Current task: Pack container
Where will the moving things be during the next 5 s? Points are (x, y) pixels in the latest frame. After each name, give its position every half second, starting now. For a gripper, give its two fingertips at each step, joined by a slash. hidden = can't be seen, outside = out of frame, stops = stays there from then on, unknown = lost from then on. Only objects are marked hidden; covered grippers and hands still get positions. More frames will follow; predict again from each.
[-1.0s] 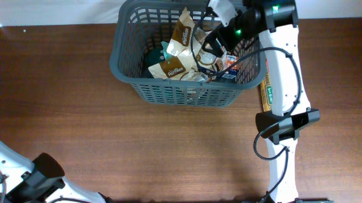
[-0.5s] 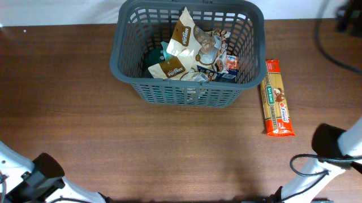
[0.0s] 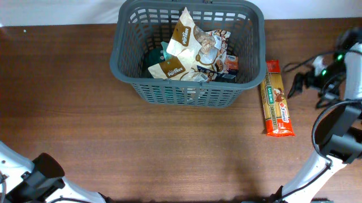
orange spaghetti packet: (276, 98) (276, 98) (276, 98) (273, 97) (291, 58) (256, 10) (222, 46) (197, 77) (200, 80) stops
cream and brown snack pouch: (196, 42) (196, 42) (196, 42) (196, 42) (196, 42) (196, 42) (198, 43) (201, 44) (205, 46) stops
robot's left gripper: outside outside outside outside outside outside outside outside outside outside outside/(24, 134)
robot's right gripper: (290, 96)/(316, 105) (274, 103)/(298, 102) (266, 101)/(289, 95) (265, 104)/(276, 103) (289, 59)/(291, 59) outside (209, 59)/(216, 53) (209, 61)/(230, 44) (309, 27)/outside outside (344, 171)/outside

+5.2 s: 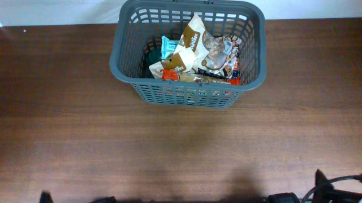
robot's left gripper: outside/(44, 182) outside (24, 176)/(68, 157) (47, 130)/(83, 114) (72, 132)/(100, 118) (81, 141)/(107, 127) (83, 142)/(108, 129) (83, 143)/(108, 129) (73, 141)/(98, 125) (64, 142)/(89, 125) (64, 142)/(88, 124)
robot's right gripper: (319, 170)/outside (304, 184)/(347, 188) (303, 169)/(345, 173) (269, 128)/(301, 132) (260, 129)/(285, 138) (259, 134)/(284, 143) (259, 134)/(284, 144) (259, 134)/(284, 144) (268, 127)/(292, 138) (273, 125)/(297, 135) (273, 125)/(297, 135)

